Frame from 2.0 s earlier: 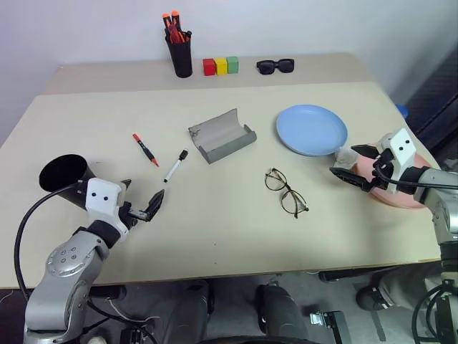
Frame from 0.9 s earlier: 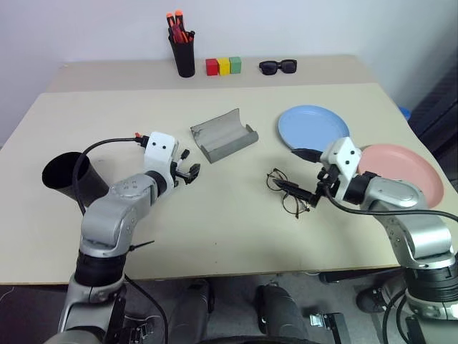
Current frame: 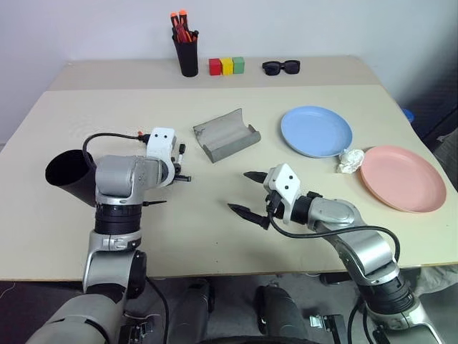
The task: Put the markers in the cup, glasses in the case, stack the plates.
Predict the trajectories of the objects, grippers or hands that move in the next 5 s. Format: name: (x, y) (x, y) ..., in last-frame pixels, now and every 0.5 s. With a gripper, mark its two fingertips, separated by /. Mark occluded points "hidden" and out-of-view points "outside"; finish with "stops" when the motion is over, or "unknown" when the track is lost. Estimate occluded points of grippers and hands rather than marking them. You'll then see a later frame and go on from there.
white marker with black cap: (179, 161) (80, 79) (31, 130) hidden hidden hidden hidden hidden hidden hidden hidden
red and black marker: (147, 149) (147, 149) (147, 149) (147, 149) (147, 149) hidden hidden (112, 74) (29, 93) (52, 122) (74, 150)
left gripper: (174, 168)/(179, 169) (86, 98)/(92, 97) (42, 148)/(49, 144) (19, 161)/(63, 143) (81, 85)/(132, 77) (125, 144)/(155, 137) (136, 140)/(150, 136) (115, 84)/(121, 81) (35, 116)/(46, 111) (25, 140)/(55, 129) (15, 163)/(64, 146)
right gripper: (243, 173)/(227, 204) (230, 156)/(213, 185) (208, 143)/(194, 179) (205, 146)/(191, 183) (209, 143)/(193, 177) (218, 137)/(200, 168) (219, 141)/(201, 171) (213, 148)/(198, 181) (202, 161)/(192, 201) stops

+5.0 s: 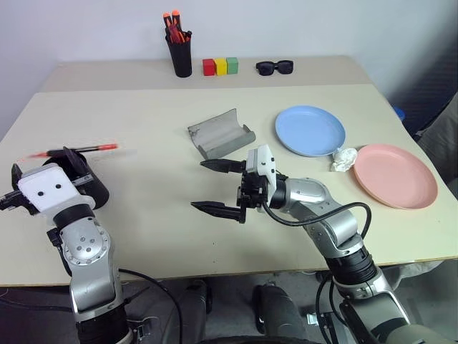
red and black marker: (74, 150) (112, 144) (137, 136) hidden hidden (147, 116) hidden (136, 163) hidden hidden (150, 84)
left gripper: (15, 163)/(64, 146) (52, 153)/(94, 138) (97, 140)/(135, 126) (140, 134)/(170, 126) (148, 134)/(159, 130) (144, 130)/(152, 126) (128, 162)/(151, 151) (132, 161)/(160, 151) (130, 163)/(145, 158) (135, 161)/(141, 158) (150, 94)/(155, 92)

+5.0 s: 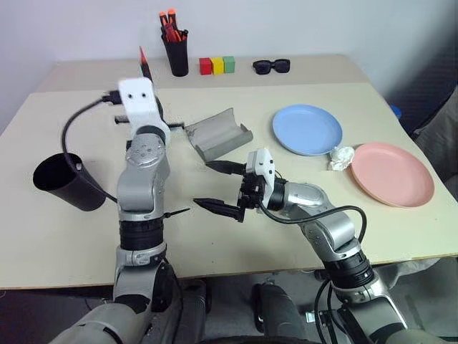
red and black marker: (150, 84) (9, 118) (11, 136) (53, 164) (71, 171) stops
gray glasses case: (223, 136) (223, 136) (223, 136) (223, 136) (223, 136) (223, 136) (222, 136) (221, 137) (222, 174) (218, 190) (216, 194)
left gripper: (150, 94)/(155, 92) (8, 121)/(15, 118) (16, 146)/(22, 143) (7, 158)/(48, 143) (46, 158)/(91, 146) (143, 146)/(176, 152) (211, 141)/(232, 156) (218, 149)/(225, 156) (210, 191)/(215, 197) (207, 210)/(212, 223) (208, 223)/(211, 243)
right gripper: (205, 163)/(192, 199) (195, 148)/(184, 188) (190, 153)/(180, 194) (190, 153)/(180, 194) (202, 153)/(192, 193) (231, 153)/(220, 190) (257, 158)/(245, 193) (273, 161)/(257, 193) (292, 163)/(275, 192) (298, 169)/(282, 192) (300, 177)/(284, 194)

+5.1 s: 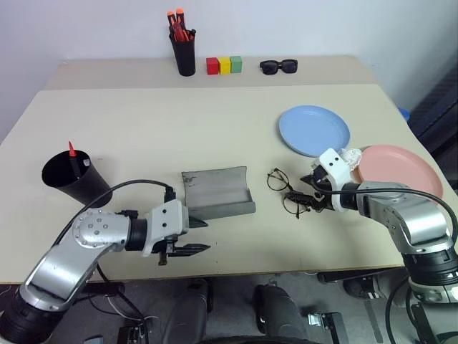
gray glasses case: (215, 195) (215, 195) (215, 195) (215, 195) (215, 195) (215, 195) (215, 196) (214, 202) (214, 213) stops
round-framed eyeglasses: (287, 192) (281, 183) (228, 176) (213, 190) (213, 200) (211, 203) (211, 203) (211, 206) (212, 211) hidden hidden
blue plate: (311, 130) (311, 130) (311, 130) (311, 130) (311, 130) (311, 130) (311, 130) (311, 130) (311, 130) (311, 130) (317, 120)
crumpled white tissue: (345, 159) (345, 159) hidden (345, 159) (345, 159) (345, 159) (345, 159) (345, 159) (345, 159) (345, 159) (335, 165)
left gripper: (208, 225)/(211, 247) (199, 231)/(204, 251) (176, 226)/(185, 242) (165, 226)/(177, 241) (169, 204)/(176, 212) (184, 166)/(186, 169) (204, 152)/(205, 156) (208, 175)/(210, 178) (210, 198)/(212, 201) (211, 199)/(212, 202) (219, 186)/(220, 189)
right gripper: (300, 178)/(284, 194) (279, 179)/(278, 182) (228, 176)/(229, 180) (214, 188)/(214, 192) (214, 177)/(215, 198) (226, 165)/(224, 202) (257, 169)/(248, 205) (270, 164)/(258, 199) (279, 156)/(264, 186) (293, 142)/(281, 160) (303, 140)/(300, 147)

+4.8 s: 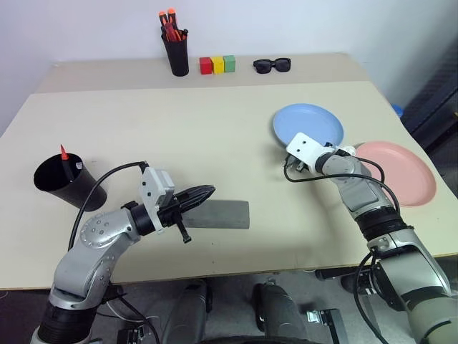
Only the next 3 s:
blue plate: (311, 130) (328, 105) (411, 164) (400, 172) stops
crumpled white tissue: (345, 159) (321, 175) (321, 175) (321, 175) (333, 167) (369, 167) (389, 174)
left gripper: (214, 186)/(215, 189) (226, 185)/(228, 188) (254, 186)/(255, 189) (243, 195)/(245, 198) (244, 191)/(245, 194) (245, 185)/(247, 188) (238, 175)/(240, 177)
right gripper: (296, 144)/(293, 151) (313, 134)/(310, 140) (392, 174)/(389, 181) (345, 159)/(326, 179) (342, 161)/(331, 170) (371, 161)/(364, 168) (403, 148)/(377, 156)

